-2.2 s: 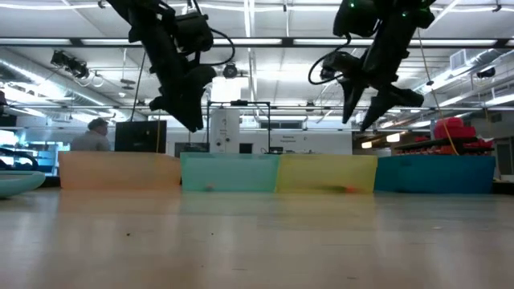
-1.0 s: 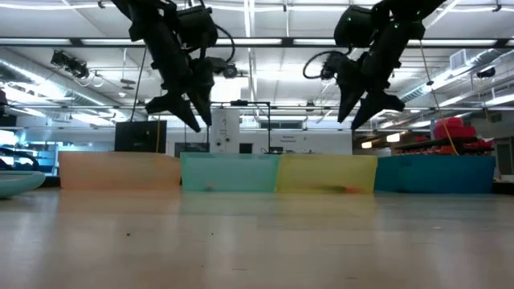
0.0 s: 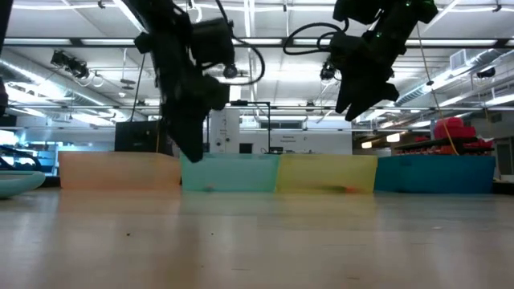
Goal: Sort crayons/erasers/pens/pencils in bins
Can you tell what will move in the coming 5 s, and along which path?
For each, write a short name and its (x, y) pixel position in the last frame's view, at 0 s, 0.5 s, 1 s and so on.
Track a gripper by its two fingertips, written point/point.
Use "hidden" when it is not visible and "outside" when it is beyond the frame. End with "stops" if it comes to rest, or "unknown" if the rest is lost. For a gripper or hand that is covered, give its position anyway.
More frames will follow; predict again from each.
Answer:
robot's left gripper: (196, 159)/(199, 156) (176, 175)/(178, 175) (163, 153)/(164, 153) (184, 128)/(186, 127) (179, 125)/(179, 125) (176, 125)/(177, 125) (172, 123)/(173, 123) (175, 122)/(177, 121) (174, 121)/(176, 120) (171, 115)/(172, 115) (167, 95)/(168, 94)
robot's right gripper: (338, 114)/(348, 121) (339, 113)/(349, 121) (339, 113)/(351, 122) (354, 151)/(373, 158) (327, 166)/(346, 172) (337, 167)/(356, 172) (378, 135)/(398, 141) (425, 162)/(445, 162) (416, 168)/(435, 168) (429, 158)/(448, 158) (439, 121)/(460, 127)

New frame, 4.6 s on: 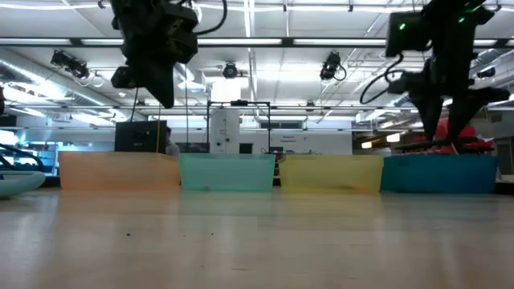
robot's left gripper: (170, 108)/(170, 107) (177, 83)/(178, 82) (143, 31)/(143, 31) (136, 46)/(136, 46) (125, 67)/(125, 67) (129, 58)/(128, 56) (129, 58)/(128, 56) (127, 70)/(126, 69) (115, 8)/(113, 6) (106, 42)/(102, 40) (121, 39)/(119, 37)
robot's right gripper: (430, 146)/(450, 148) (442, 118)/(462, 125) (414, 64)/(420, 74) (432, 65)/(432, 65) (430, 67)/(430, 67) (399, 81)/(399, 82) (398, 71)/(398, 73) (399, 55)/(398, 57) (415, 32)/(414, 34) (407, 87)/(406, 89) (407, 87)/(406, 90)

